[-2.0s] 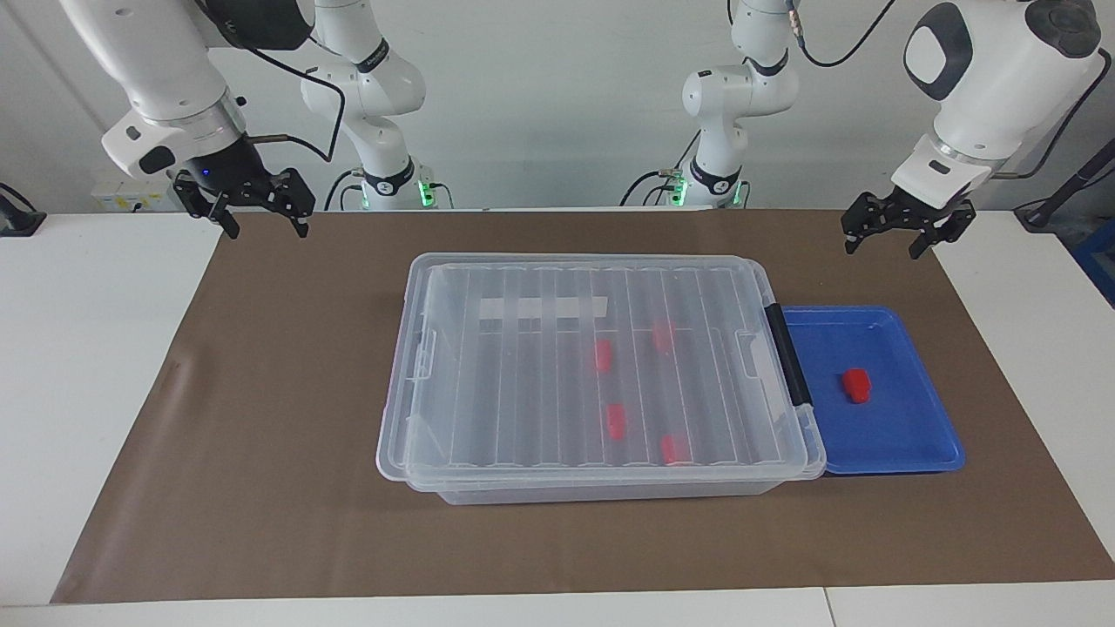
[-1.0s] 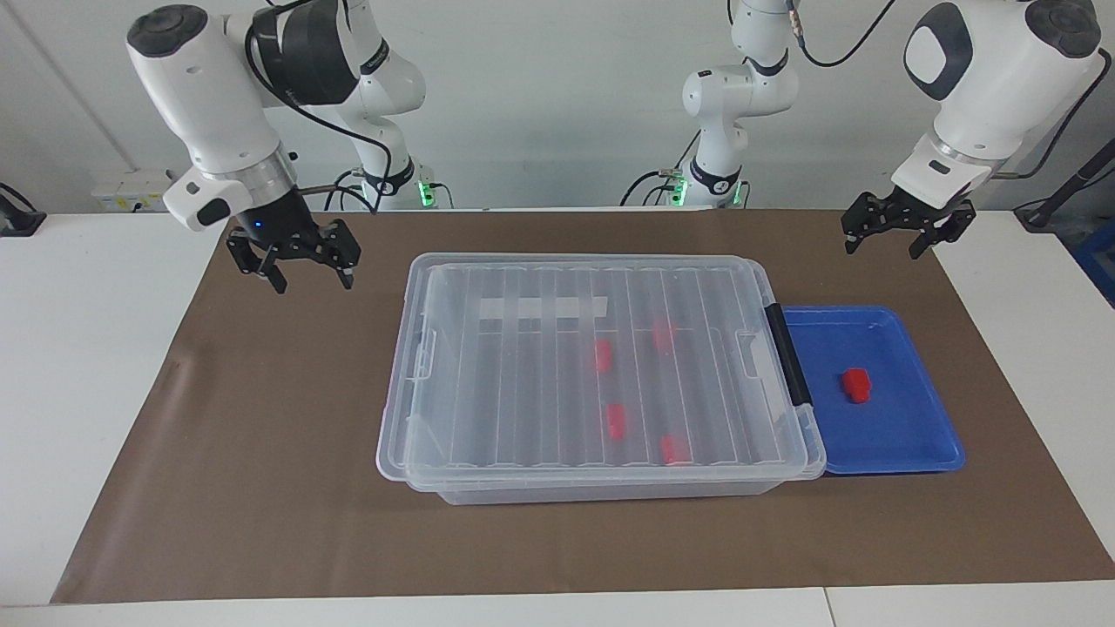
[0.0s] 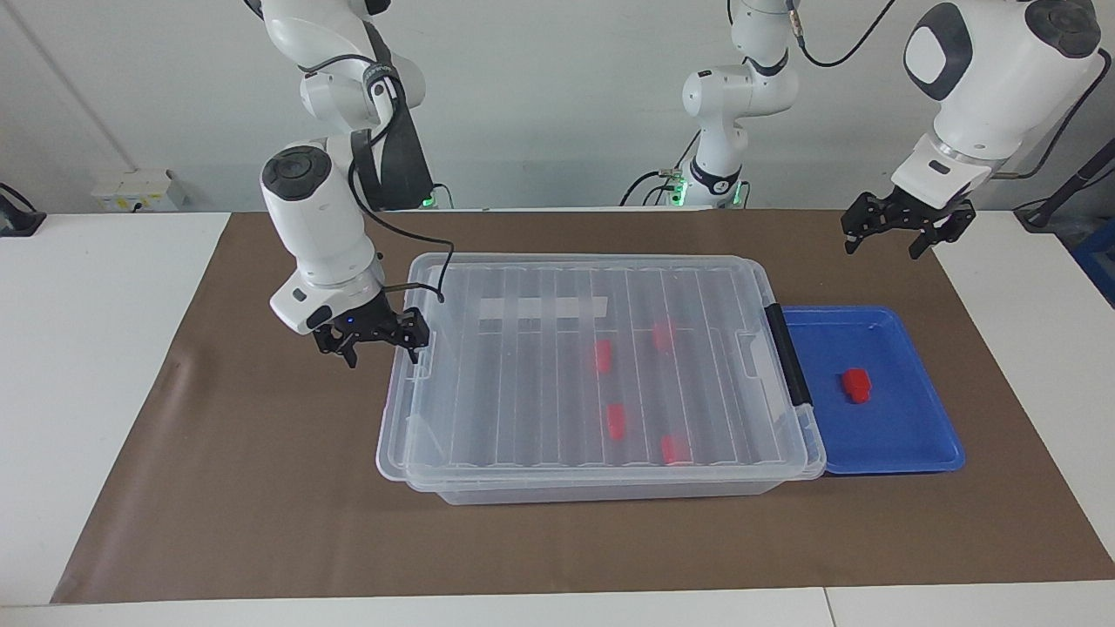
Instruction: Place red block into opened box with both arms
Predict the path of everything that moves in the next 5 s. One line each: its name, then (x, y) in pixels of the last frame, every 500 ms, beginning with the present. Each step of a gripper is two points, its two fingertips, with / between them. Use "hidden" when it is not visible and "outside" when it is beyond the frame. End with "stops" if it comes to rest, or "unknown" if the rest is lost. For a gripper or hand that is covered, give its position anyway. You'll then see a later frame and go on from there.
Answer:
clear plastic lid: (589, 364) (559, 366) (516, 365) (482, 364) (459, 364) (449, 364) stops
robot's left gripper: (853, 249)/(913, 253) (853, 249)/(913, 253) (853, 250)/(913, 254) (877, 259)/(938, 261) (878, 299)/(936, 298) (874, 351)/(928, 350) (870, 390)/(919, 387) (860, 392)/(907, 389) (846, 386)/(892, 383) (847, 392)/(867, 390) (855, 390)/(872, 388)
robot's right gripper: (355, 363)/(413, 359) (321, 366)/(381, 365) (273, 364)/(335, 367) (242, 356)/(304, 361) (213, 348)/(277, 355) (202, 342)/(266, 350) (217, 325)/(281, 332) (238, 250)/(299, 258) (235, 237)/(297, 242) stops

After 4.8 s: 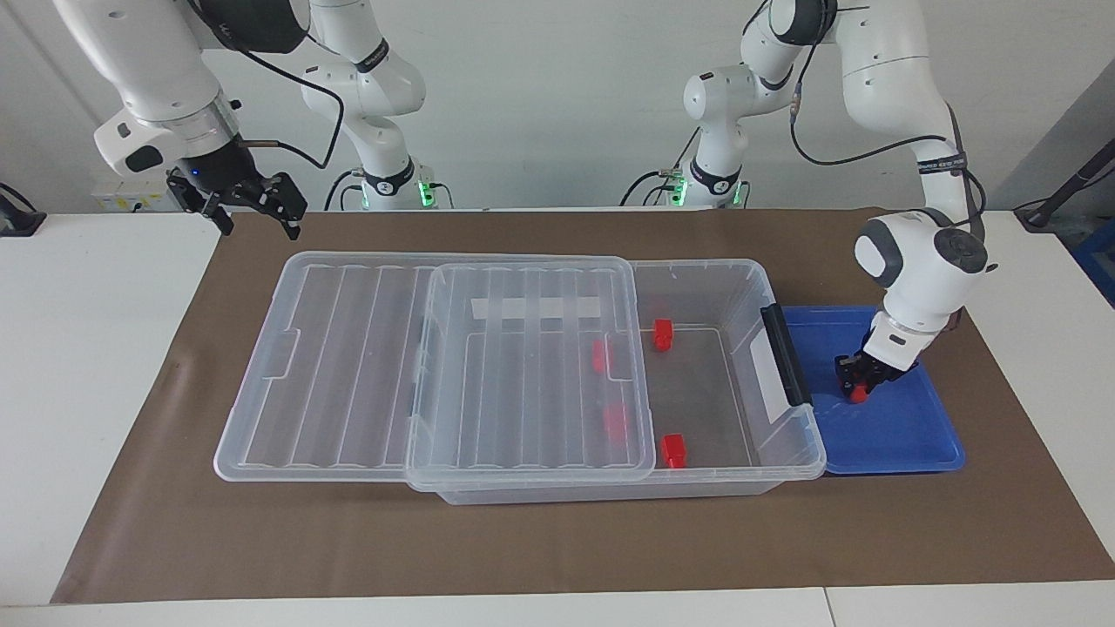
red block: (857, 387) (875, 374) (811, 362) (747, 355) (732, 377) (720, 389) (711, 400) (701, 404) stops
robot's left gripper: (849, 392)/(866, 390) (866, 377)/(884, 376) (821, 356)/(836, 350) (742, 361)/(758, 354) (724, 384)/(740, 378) (714, 392)/(730, 386) (699, 410)/(714, 405) (691, 410)/(709, 405) (679, 403)/(722, 388) (701, 360)/(745, 342) (738, 321)/(785, 300)
robot's right gripper: (231, 230)/(293, 235) (231, 230)/(293, 235) (230, 232)/(293, 237) (230, 233)/(292, 237) (228, 235)/(291, 240) (226, 236)/(289, 241) (226, 236)/(289, 241) (227, 237)/(290, 242) (240, 243)/(284, 246) (252, 253)/(252, 253) (205, 291)/(205, 291)

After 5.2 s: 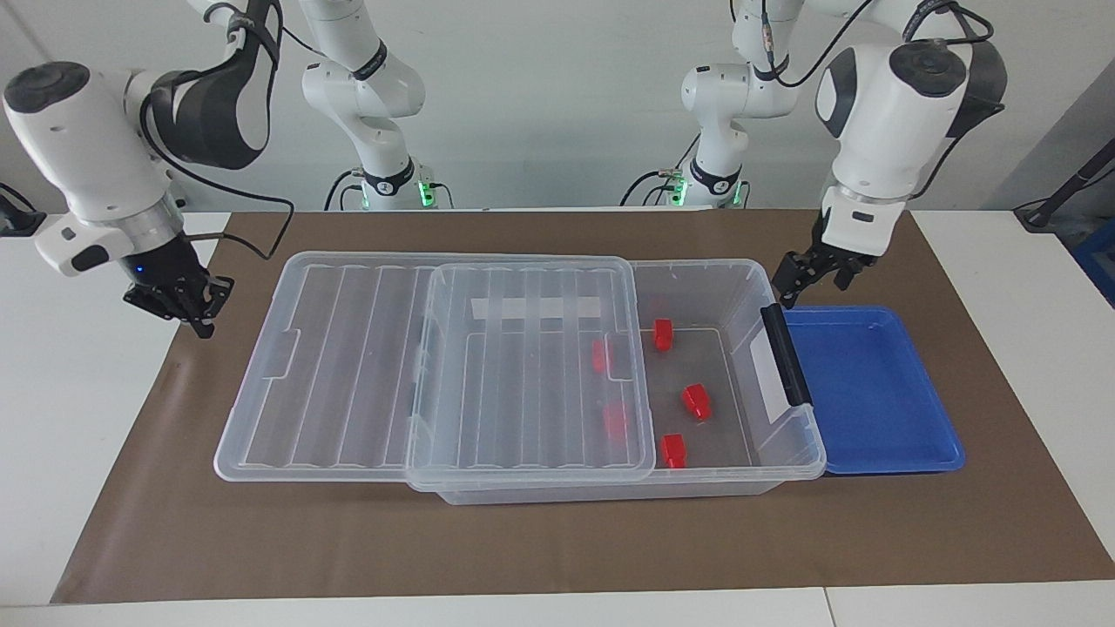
clear plastic lid: (448, 364) (448, 364) (470, 365) (511, 365) (554, 364) (577, 364) (586, 364) stops
robot's left gripper: (789, 304)/(839, 286) (837, 283)/(893, 274) (834, 274)/(892, 269) stops
robot's right gripper: (206, 331)/(207, 331) (230, 374)/(231, 374) (260, 386)/(260, 386) (309, 392)/(309, 392) (358, 387)/(358, 387) (381, 383)/(382, 383) (391, 381)/(391, 381) (392, 381)/(392, 381) (393, 380)/(393, 380) (389, 379)/(394, 378) (304, 359)/(355, 354)

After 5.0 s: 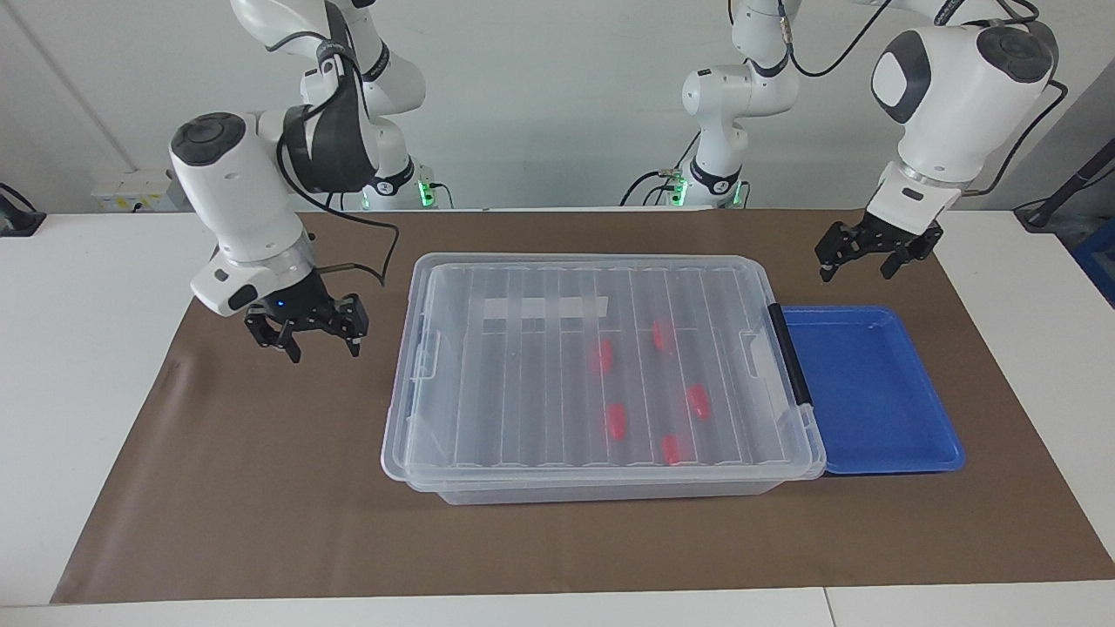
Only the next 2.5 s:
robot's right gripper: (301, 358)/(354, 352) (248, 275)/(310, 275) (241, 232)/(305, 234) (223, 222)/(287, 223) (227, 230)/(291, 231) unknown

